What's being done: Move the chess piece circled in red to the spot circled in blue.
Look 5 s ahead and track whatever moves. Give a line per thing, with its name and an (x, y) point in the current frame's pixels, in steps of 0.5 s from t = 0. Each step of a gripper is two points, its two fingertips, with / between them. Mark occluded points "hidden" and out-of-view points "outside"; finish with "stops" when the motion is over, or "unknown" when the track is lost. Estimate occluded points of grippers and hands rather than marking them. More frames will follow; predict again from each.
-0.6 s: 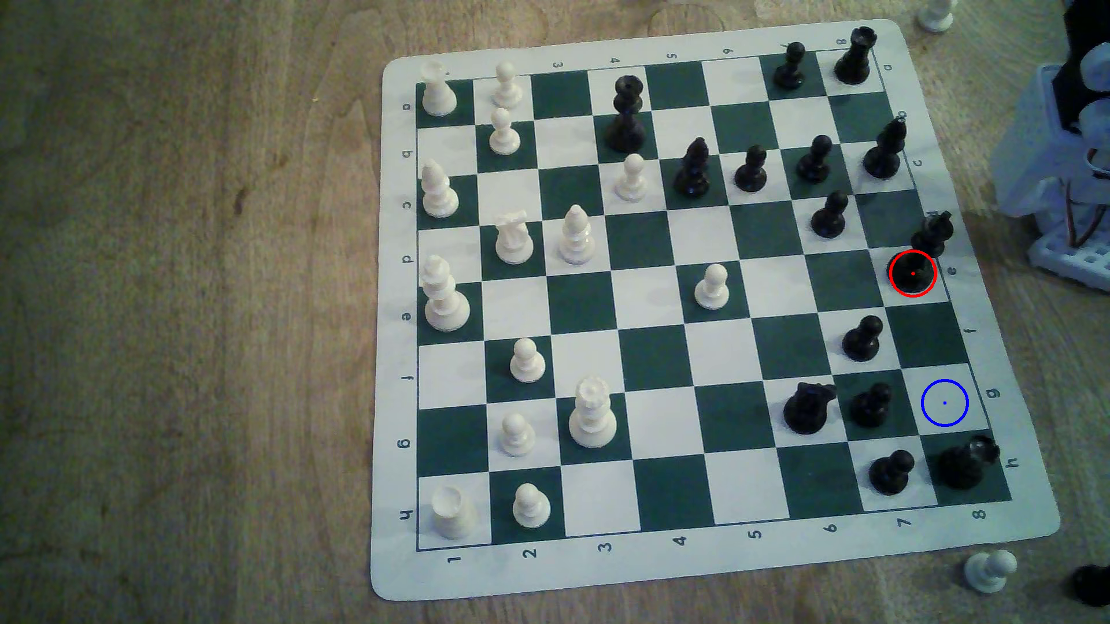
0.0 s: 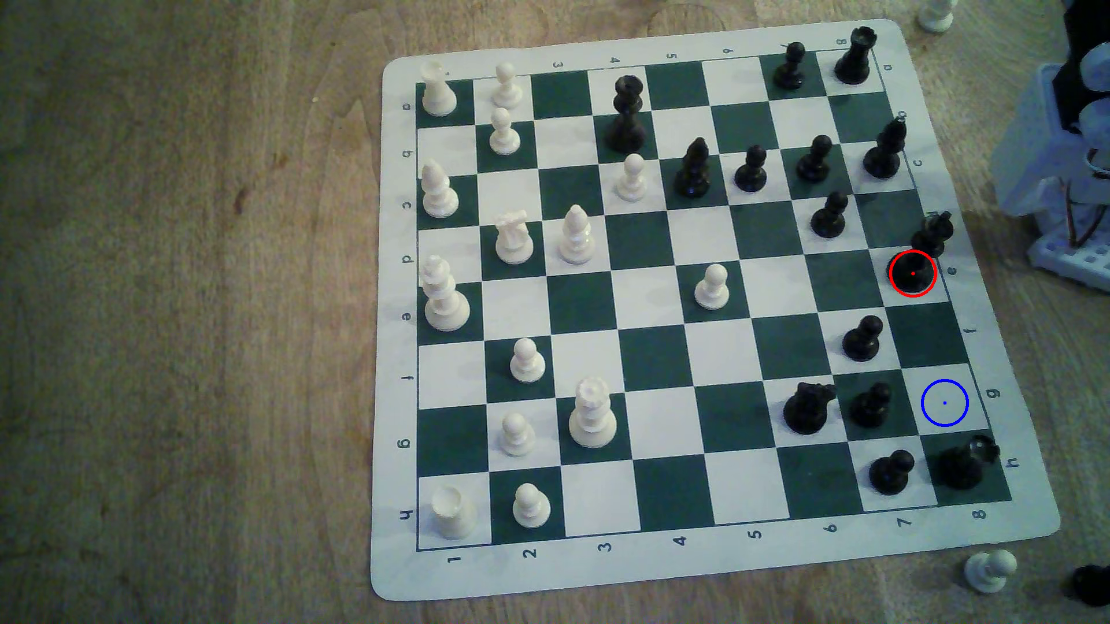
black chess king: (921, 253) (921, 253) (921, 253) (921, 253) (921, 253) (921, 253) (921, 253) (921, 253) (921, 252) (920, 250) (931, 229)
gripper: outside outside outside outside (818, 120)/(813, 101) (960, 200)/(935, 162) (972, 241)/(947, 208) (954, 243)/(932, 209) (940, 247)/(923, 217) (928, 261)/(913, 237) (932, 263)/(923, 249)

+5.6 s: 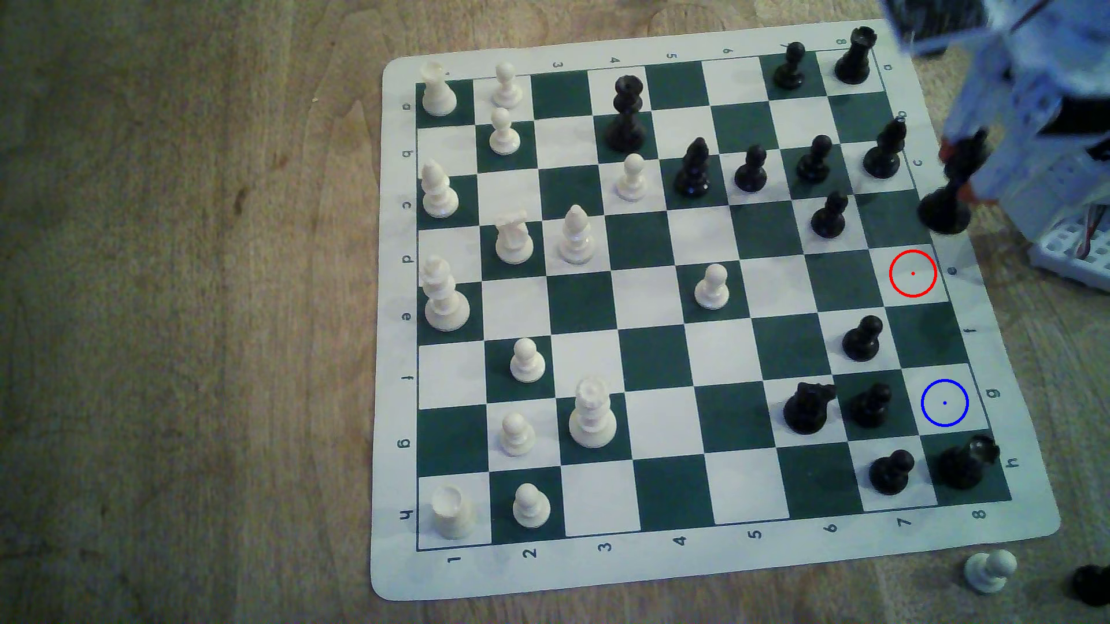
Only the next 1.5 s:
black chess king: (954, 187) (994, 277) (963, 335) (953, 363)
gripper: (954, 207)/(944, 192) (998, 286)/(985, 272) (970, 352)/(958, 338) (964, 386)/(951, 373)

